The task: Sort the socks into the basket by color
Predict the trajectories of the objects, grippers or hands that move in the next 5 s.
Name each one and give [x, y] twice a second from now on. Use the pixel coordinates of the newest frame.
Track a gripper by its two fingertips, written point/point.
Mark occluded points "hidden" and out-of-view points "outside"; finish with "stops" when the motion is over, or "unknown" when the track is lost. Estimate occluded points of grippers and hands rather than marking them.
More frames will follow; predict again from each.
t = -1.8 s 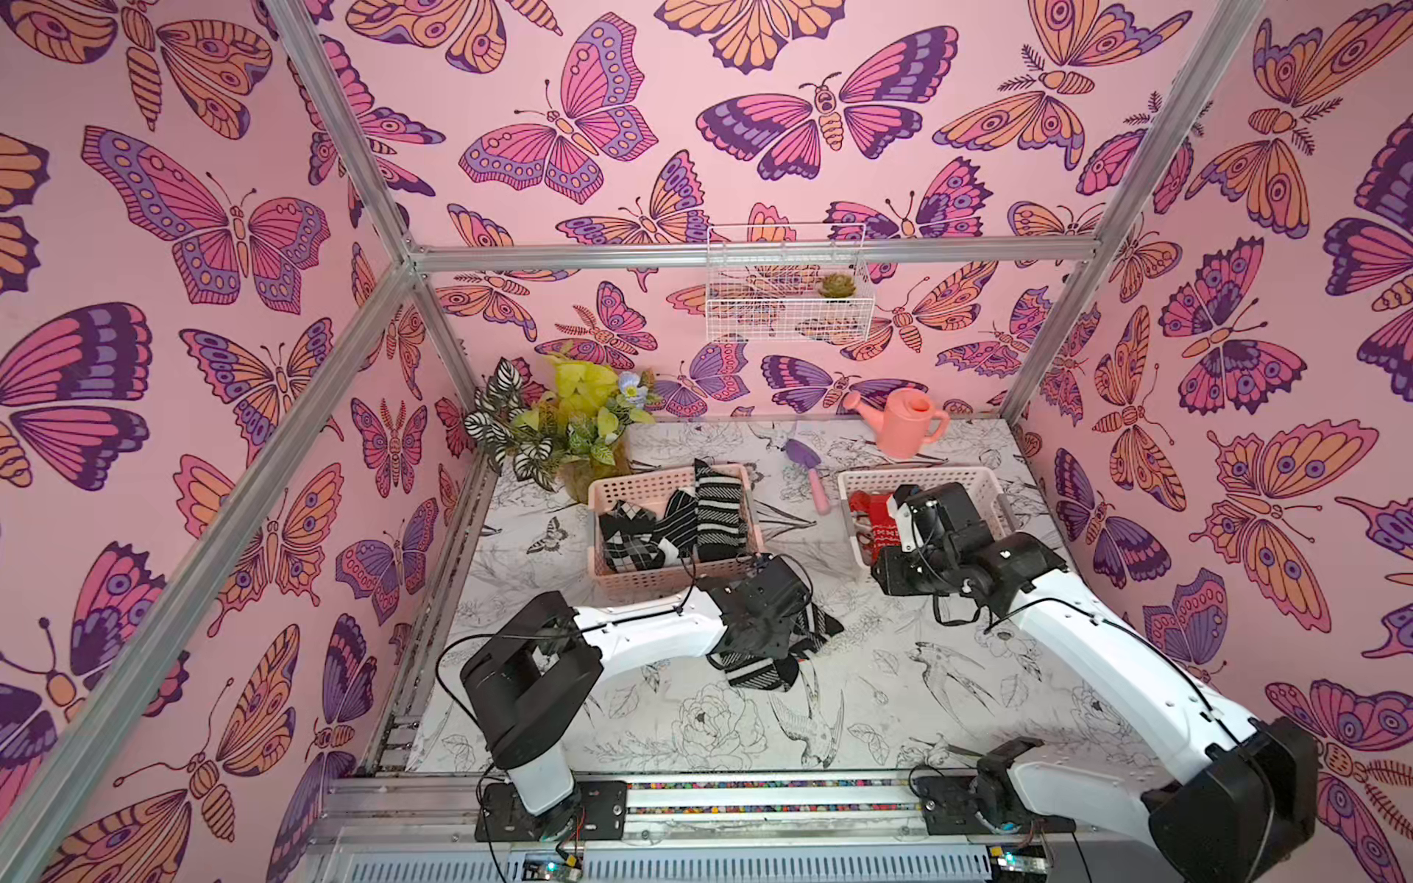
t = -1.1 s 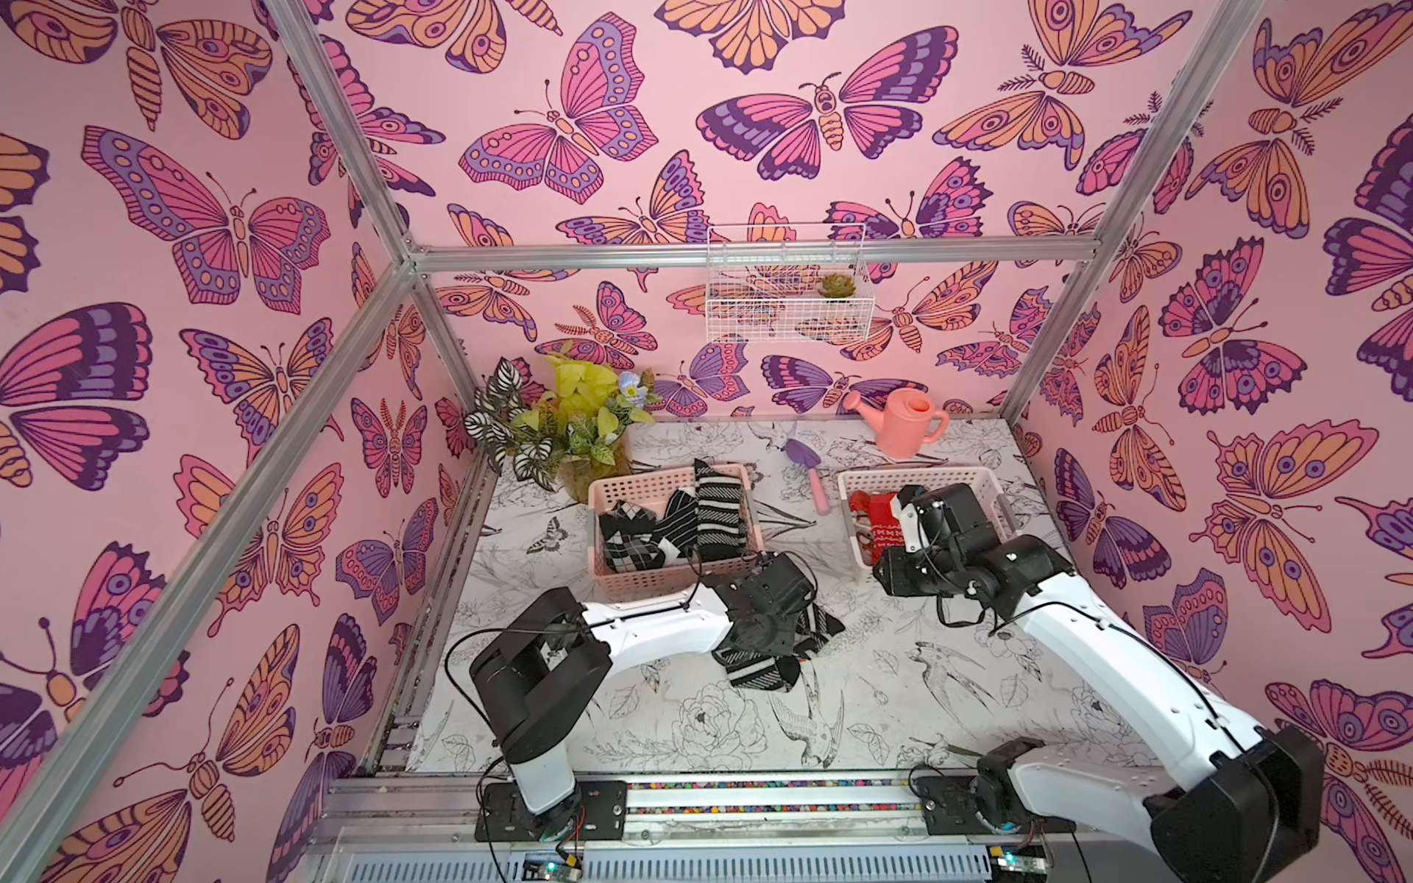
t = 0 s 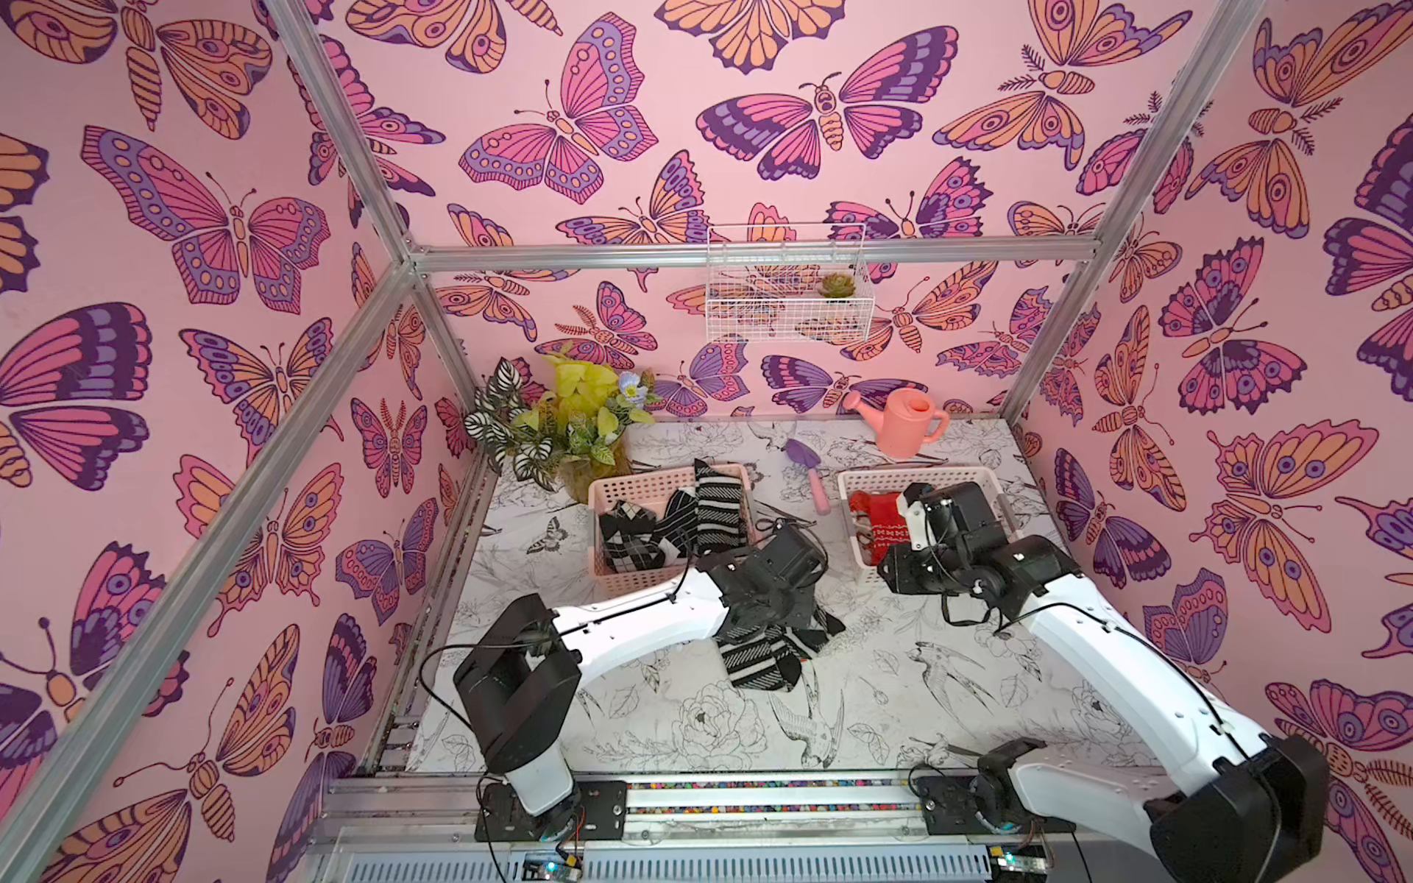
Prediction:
black and grey patterned sock: [795, 611] [795, 592] [761, 558] [712, 523] [668, 503] [657, 504] [656, 512] [656, 521] [656, 530] hidden hidden
robot's left gripper: [797, 603]/[797, 603] [797, 571]/[798, 571] [769, 530]/[769, 530] [715, 493]/[716, 493] [673, 465]/[674, 465] [662, 463]/[663, 463] [666, 480]/[667, 480] [675, 512]/[676, 512] [694, 522]/[697, 521] [687, 535]/[698, 533] [681, 531]/[692, 528]

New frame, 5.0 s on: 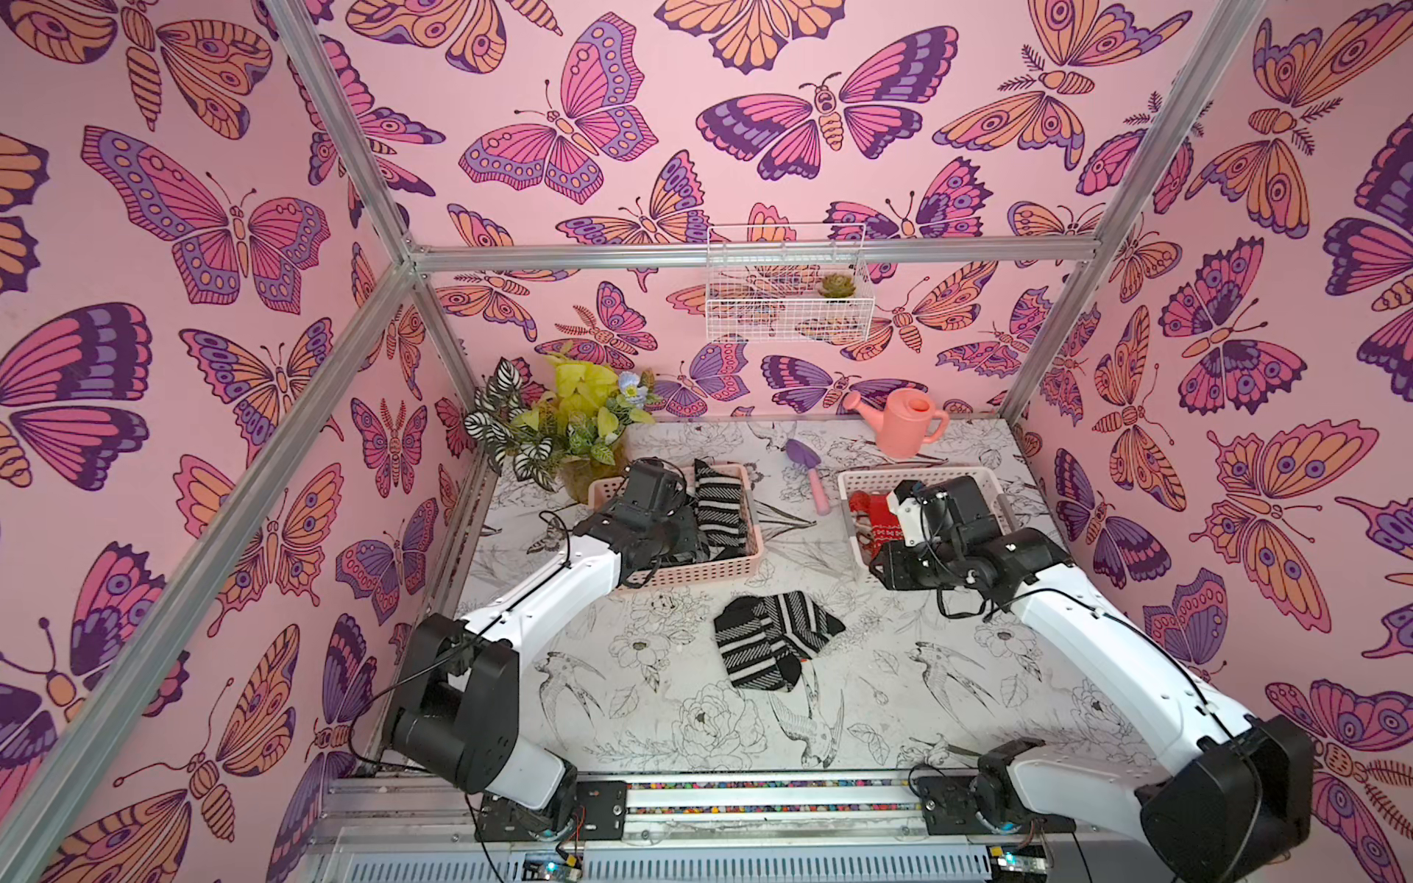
black sock with grey and white stripes: [757, 642] [757, 642] [757, 642] [757, 642] [757, 642] [757, 642] [757, 642] [759, 641] [763, 637] [768, 624] [771, 607]
robot's left gripper: [681, 531]/[692, 528] [693, 543]/[705, 541] [705, 599]/[728, 599] [716, 648]/[745, 652] [718, 664]/[751, 667] [722, 674]/[754, 675] [725, 679]/[754, 679] [739, 676]/[752, 676] [749, 665]/[755, 665] [765, 639]/[771, 640] [773, 599]/[779, 599]

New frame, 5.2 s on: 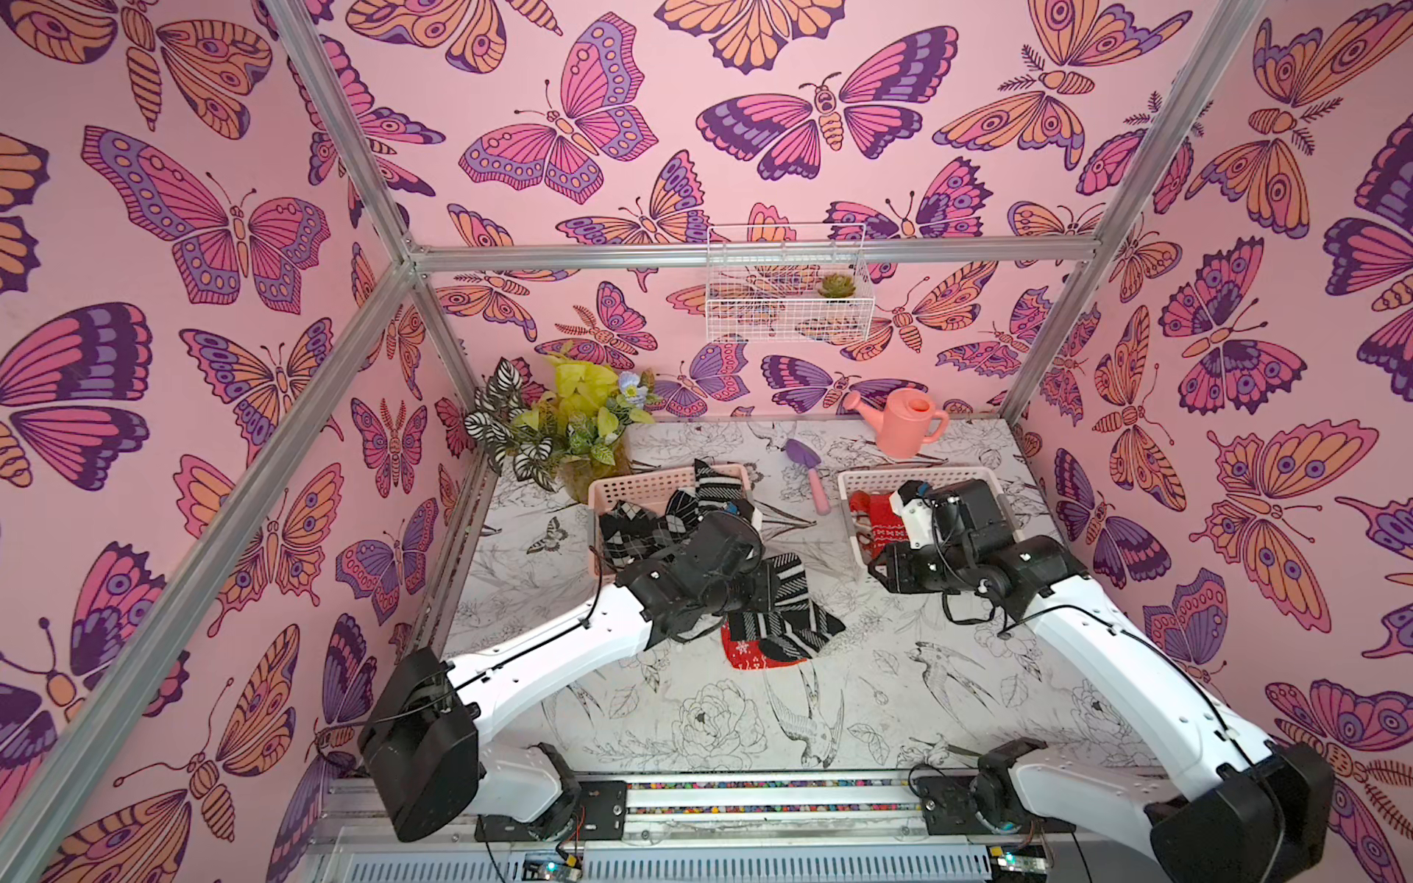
black sock with grey and white stripes: [773, 600] [771, 567] [742, 525] [702, 481] [676, 483] [673, 501] [673, 517] stops
robot's left gripper: [774, 583]/[780, 583] [767, 549]/[773, 549] [735, 506]/[741, 505] [697, 455]/[704, 455] [668, 453]/[674, 453] [667, 479]/[673, 479] [683, 507]/[688, 507] [681, 520]/[686, 520] [673, 514]/[679, 514] stops

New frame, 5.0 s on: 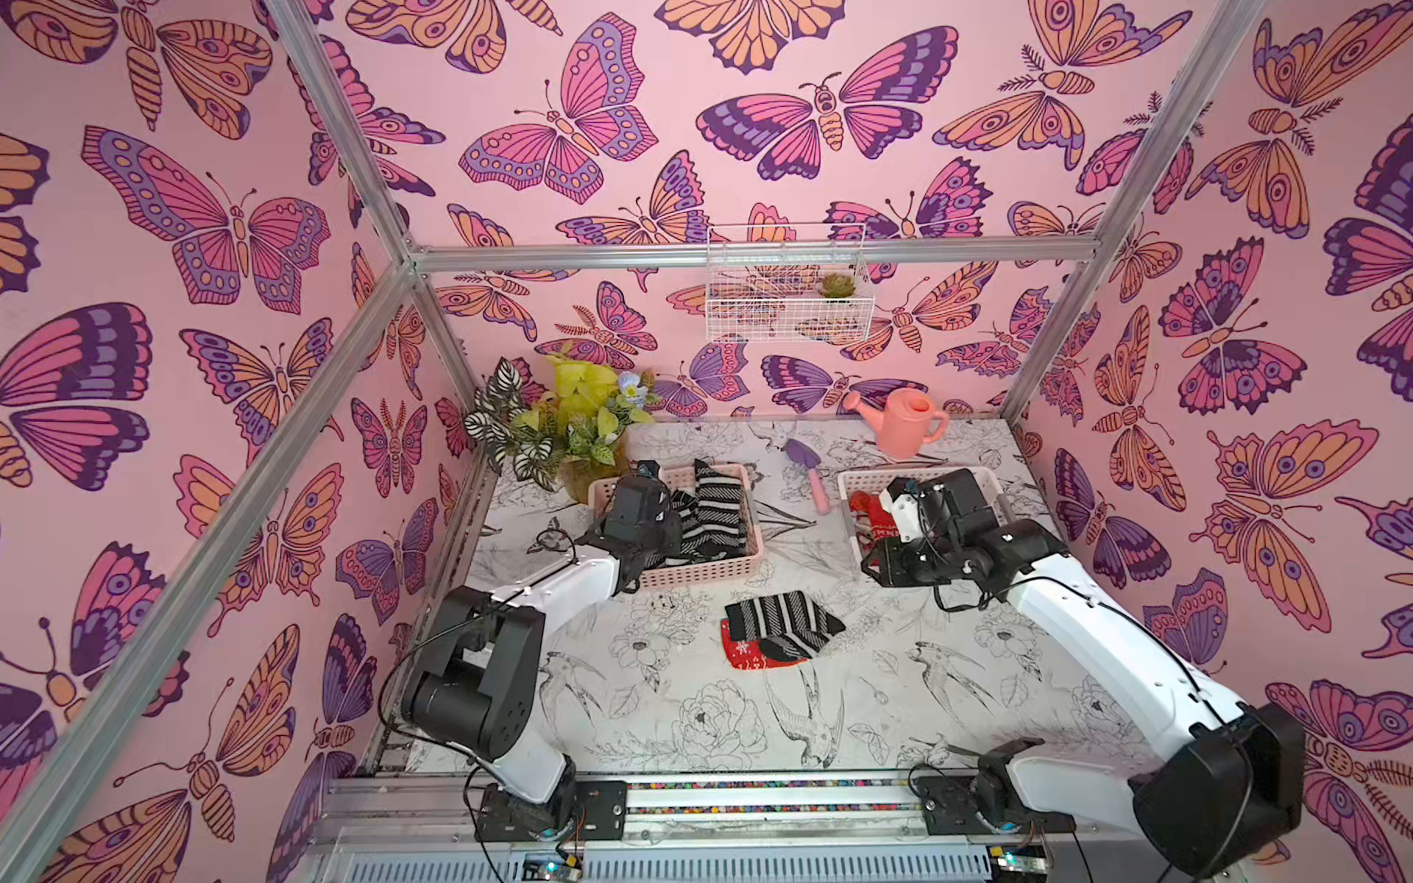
robot's left gripper: [665, 521]/[671, 521] [656, 529]/[678, 529] [645, 527]/[671, 525] [637, 524]/[665, 522] [642, 532]/[670, 529] [685, 560]/[716, 561] [741, 597]/[774, 607] [774, 602]/[805, 616] [782, 617]/[809, 631] stops
robot's right gripper: [863, 567]/[879, 566] [862, 567]/[878, 567] [861, 567]/[877, 567] [862, 566]/[878, 566] [864, 564]/[880, 564] [866, 564]/[882, 564] [880, 562]/[898, 563] [886, 565]/[904, 567] [898, 564]/[917, 566] stops

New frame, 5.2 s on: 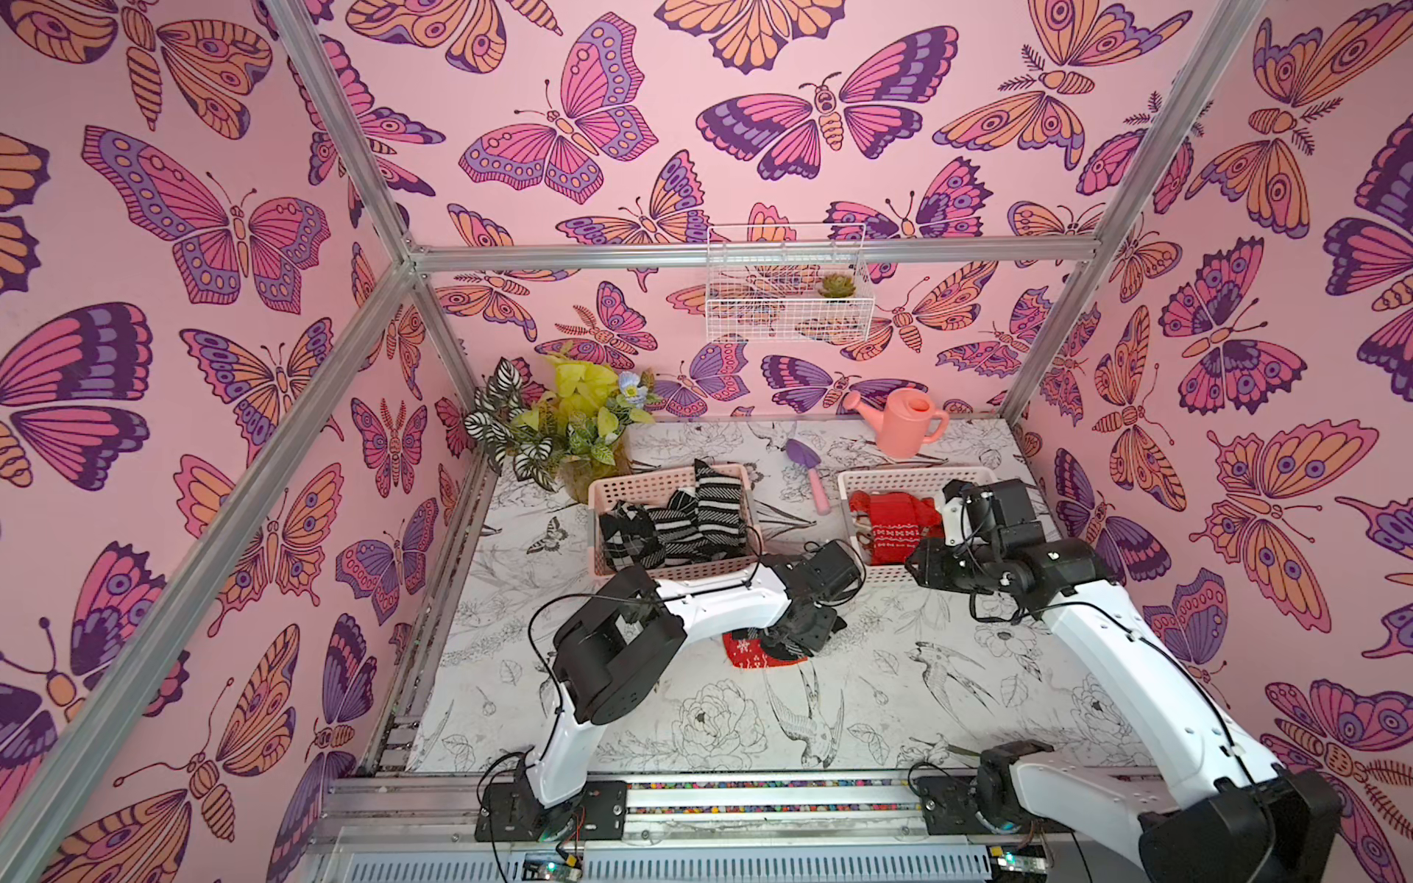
black and grey striped sock: [793, 627] [803, 626] [807, 625] [809, 616] [801, 598] [766, 571] [713, 540] [677, 526] [662, 526] [648, 527] [644, 531]
robot's left gripper: [793, 622]/[820, 635] [804, 623]/[815, 628] [807, 621]/[810, 622] [814, 599]/[816, 600] [804, 582]/[807, 583] [765, 554]/[768, 555] [703, 526]/[705, 527] [661, 509]/[663, 510] [650, 505]/[653, 505] [637, 498]/[639, 498] [644, 511]/[646, 511]
robot's right gripper: [906, 564]/[926, 567] [907, 563]/[926, 567] [907, 563]/[926, 567] [905, 564]/[924, 567] [900, 565]/[918, 568] [892, 565]/[910, 568] [885, 569]/[903, 571] [883, 570]/[900, 573] stops

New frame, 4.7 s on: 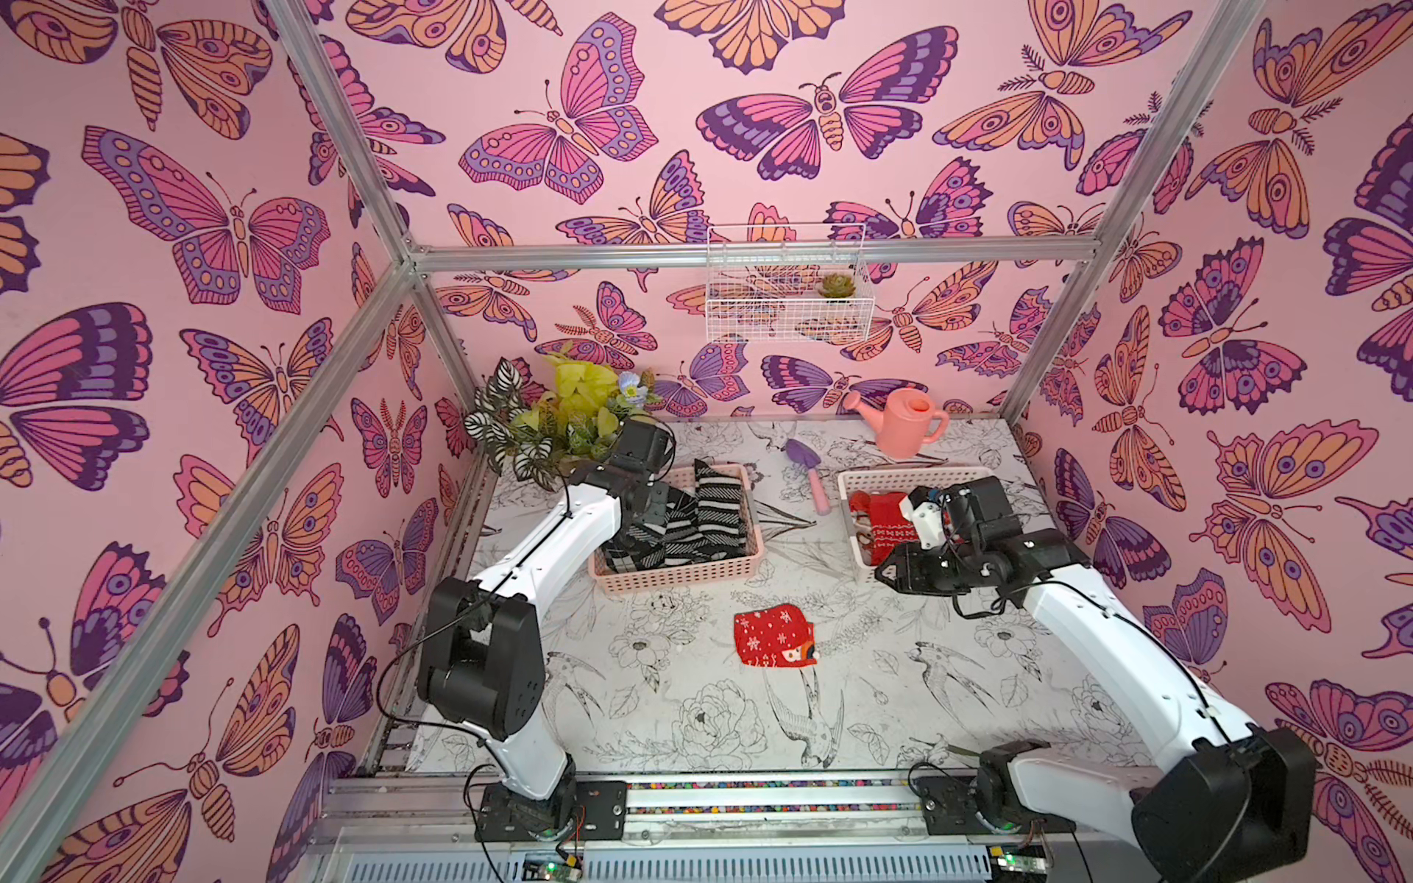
robot's left gripper: [638, 502]/[640, 502] [648, 516]/[649, 516] [653, 527]/[657, 527] [650, 528]/[663, 529] [649, 513]/[669, 513] [652, 490]/[674, 489] [647, 491]/[672, 490] [637, 509]/[668, 507] stops
robot's right gripper: [875, 574]/[894, 576] [874, 571]/[892, 573] [871, 573]/[889, 575] [868, 575]/[886, 576] [866, 575]/[884, 576] [862, 579]/[880, 579] [838, 599]/[858, 596] [807, 621]/[827, 616] [773, 644]/[793, 638] [742, 651]/[762, 643] [736, 653]/[757, 644]

